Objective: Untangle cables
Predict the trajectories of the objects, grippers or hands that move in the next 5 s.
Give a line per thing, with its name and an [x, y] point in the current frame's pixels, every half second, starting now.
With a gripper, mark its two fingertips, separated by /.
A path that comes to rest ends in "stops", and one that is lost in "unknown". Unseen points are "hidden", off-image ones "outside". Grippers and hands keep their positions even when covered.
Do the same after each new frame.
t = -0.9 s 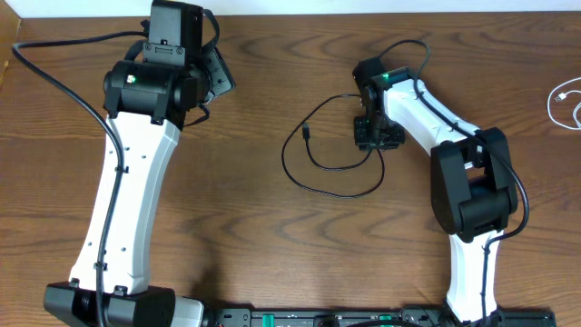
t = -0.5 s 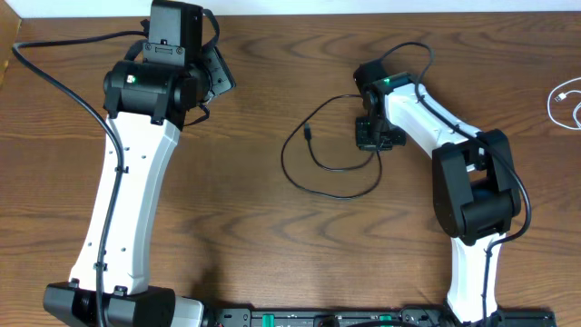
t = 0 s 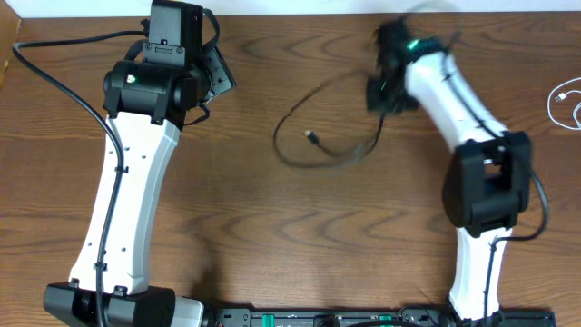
black cable: [329, 127] [438, 97] [548, 68] [554, 81] [550, 94] [550, 96] [550, 96] [550, 96] [550, 96] hidden hidden
robot's left gripper: [190, 84]/[220, 71] [190, 84]/[220, 71] [191, 79]/[220, 65] [195, 81]/[223, 66] [197, 79]/[225, 66] [187, 80]/[234, 62] stops
robot's right gripper: [385, 101]/[385, 101] outside outside outside outside outside [438, 33]/[493, 27] [439, 33]/[495, 27] [453, 38]/[520, 25] [463, 82]/[534, 70] [446, 161]/[507, 155]

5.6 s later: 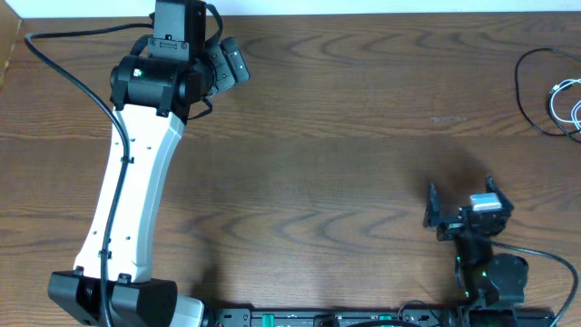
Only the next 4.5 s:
robot's left gripper: [187, 80]/[235, 62] [187, 80]/[235, 62] [185, 85]/[234, 67] [158, 112]/[209, 97] [135, 138]/[182, 118] [147, 171]/[196, 161] [154, 187]/[203, 181] stops

